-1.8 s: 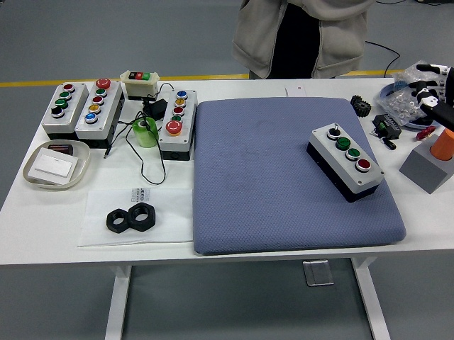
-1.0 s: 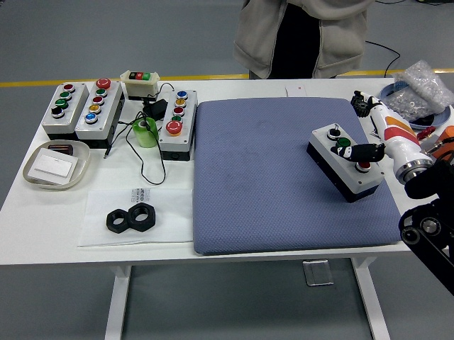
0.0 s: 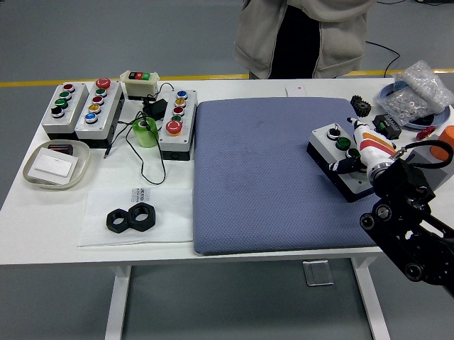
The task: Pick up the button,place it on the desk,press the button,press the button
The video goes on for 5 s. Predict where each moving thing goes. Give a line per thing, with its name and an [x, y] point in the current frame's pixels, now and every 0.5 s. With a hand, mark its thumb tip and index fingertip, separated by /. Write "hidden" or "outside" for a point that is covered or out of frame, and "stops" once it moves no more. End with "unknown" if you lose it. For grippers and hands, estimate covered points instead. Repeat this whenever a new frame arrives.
grey four-button control box: [345, 162] [349, 159] [350, 159] [345, 151] [336, 148] [320, 165] [308, 179] [300, 190] [300, 192] [304, 194] [308, 194]
white and black robot hand: [329, 168]/[348, 120] [333, 164]/[353, 125] [339, 172]/[356, 133] [338, 167]/[348, 125] [334, 168]/[333, 121] [323, 185]/[308, 139] [314, 200]/[291, 155] [308, 209]/[282, 166] [308, 211]/[282, 168] [311, 212]/[285, 169] [314, 213]/[290, 171]

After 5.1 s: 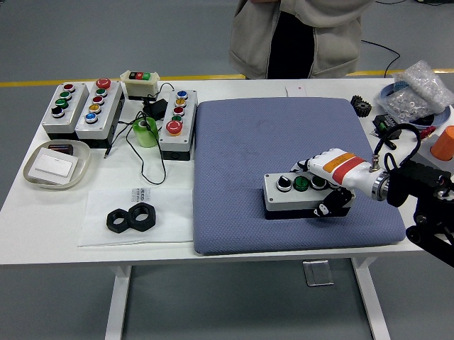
white and black robot hand: [315, 213]/[291, 171] [318, 212]/[288, 167] [318, 215]/[288, 166] [321, 173]/[307, 112] [345, 166]/[330, 128] [355, 182]/[338, 162] [352, 197]/[337, 179] [350, 202]/[336, 183] [350, 202]/[335, 183] [350, 190]/[332, 172] [352, 188]/[336, 171]

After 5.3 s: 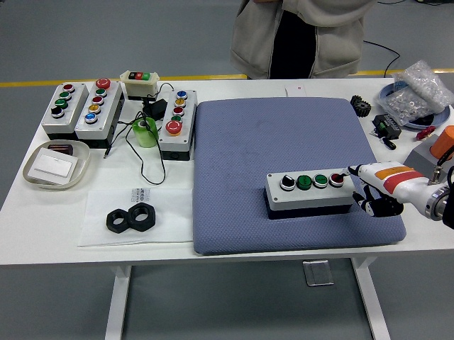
white and black robot hand: [354, 194]/[340, 176] [349, 192]/[333, 175] [343, 191]/[325, 174] [333, 195]/[316, 178] [333, 200]/[318, 181] [335, 195]/[318, 175] [341, 176]/[324, 144] [338, 159]/[339, 101] [349, 131]/[371, 77] [381, 110]/[396, 87] [391, 112]/[396, 104]

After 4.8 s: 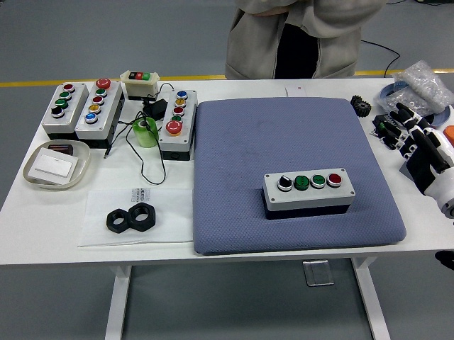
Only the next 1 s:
human hand: outside [301, 82]/[310, 95] [306, 177]/[312, 200]

